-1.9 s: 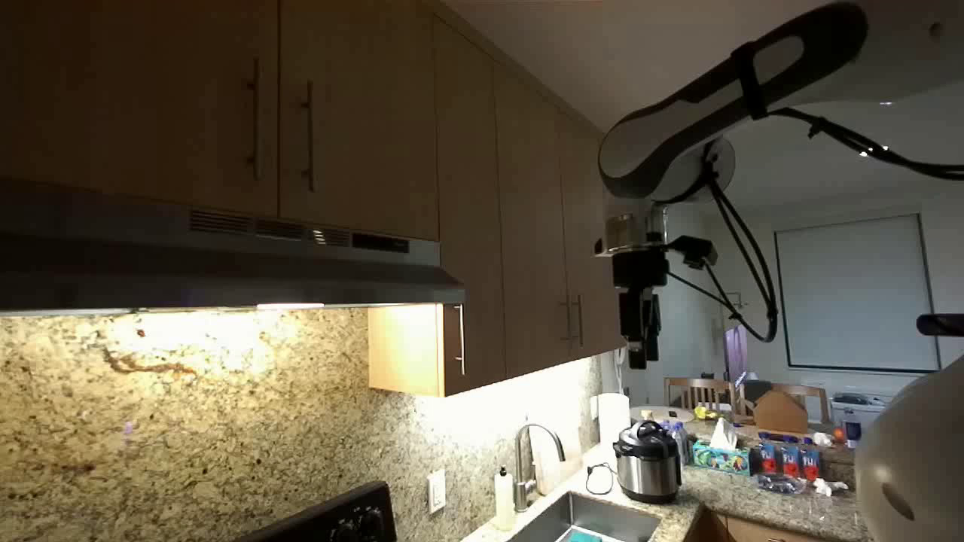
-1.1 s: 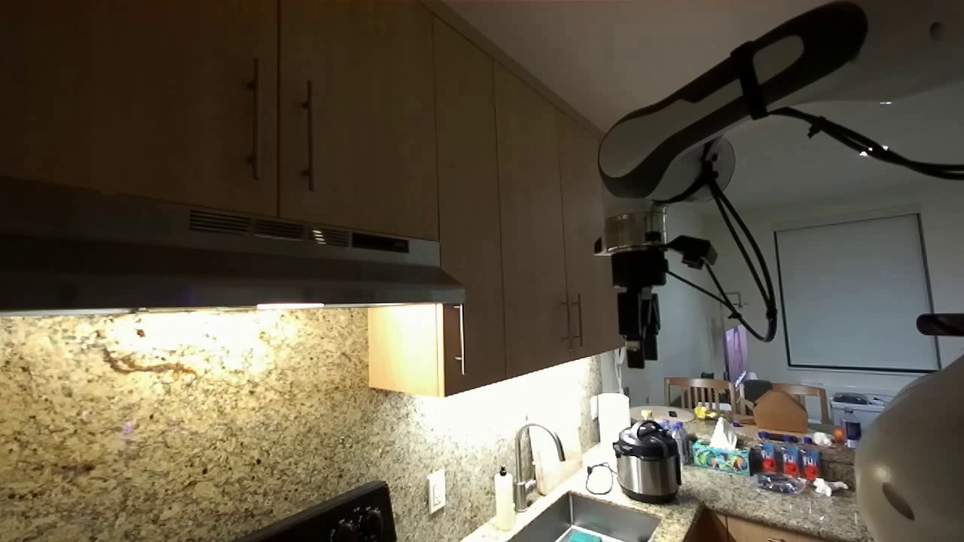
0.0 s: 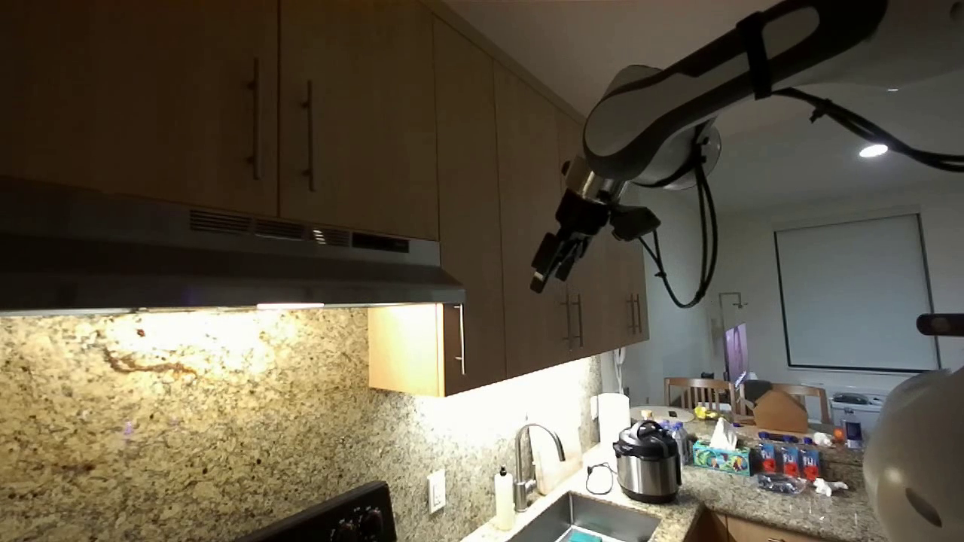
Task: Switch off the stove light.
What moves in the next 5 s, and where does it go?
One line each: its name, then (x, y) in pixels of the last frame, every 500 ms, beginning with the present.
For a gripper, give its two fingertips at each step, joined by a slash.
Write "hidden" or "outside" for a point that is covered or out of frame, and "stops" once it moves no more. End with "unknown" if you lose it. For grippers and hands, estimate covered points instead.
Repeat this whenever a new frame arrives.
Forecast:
gripper: (558, 279)/(535, 290) (549, 272)/(526, 283) (526, 266)/(501, 271) (473, 238)/(445, 238) (428, 238)/(400, 233) (419, 237)/(391, 233) (422, 235)/(394, 231) (429, 233)/(402, 230) (422, 250)/(392, 249) (417, 245)/(384, 242) (424, 239)/(390, 235)

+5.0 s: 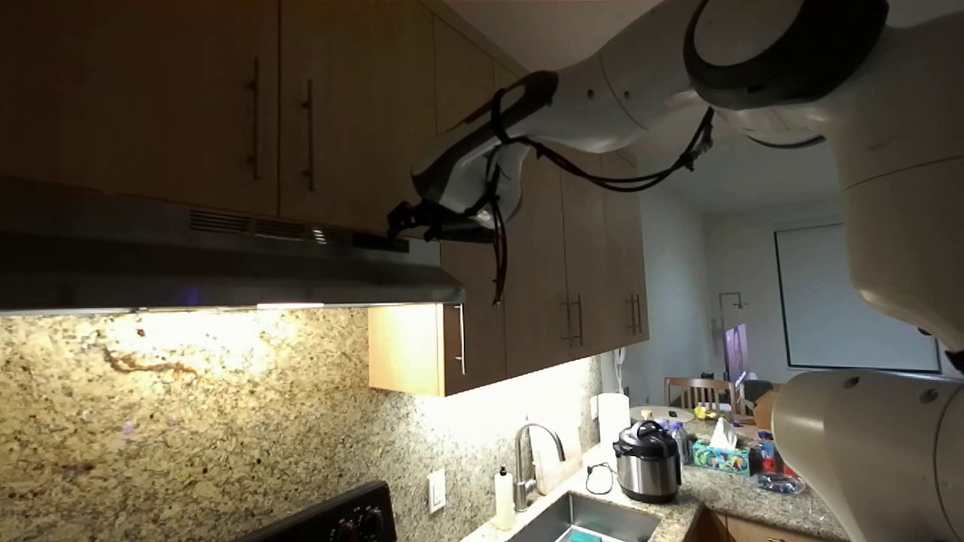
gripper: (424, 239)/(390, 235) (421, 247)/(387, 245) (425, 249)/(390, 247) (420, 251)/(386, 248) (419, 256)/(385, 251) (421, 258)/(387, 251) (420, 260)/(387, 251) (436, 254)/(404, 245) (435, 256)/(404, 249) (440, 244)/(409, 240) (450, 247)/(417, 245)

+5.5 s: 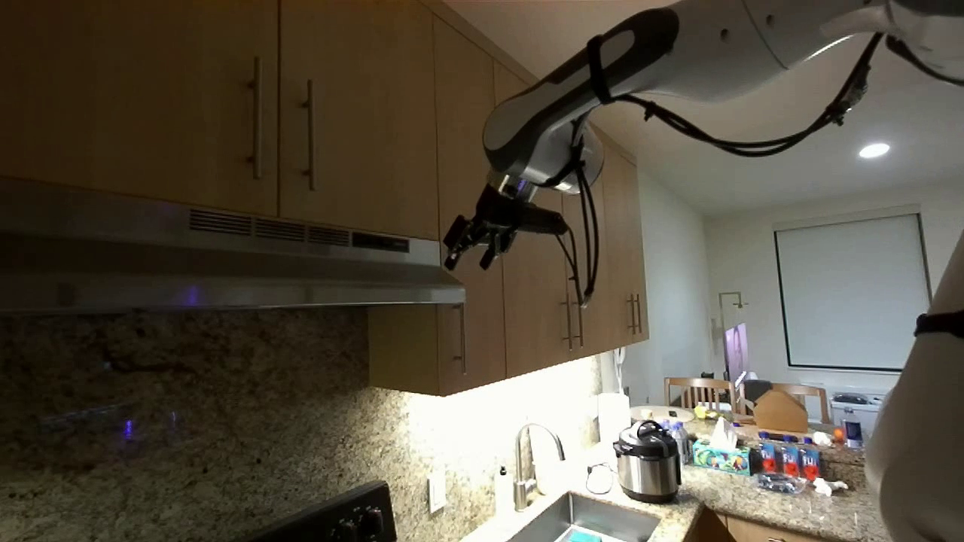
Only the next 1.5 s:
gripper: (481, 268)/(449, 268) (512, 324)/(480, 326) (554, 372)/(528, 381) (569, 399)/(549, 408)

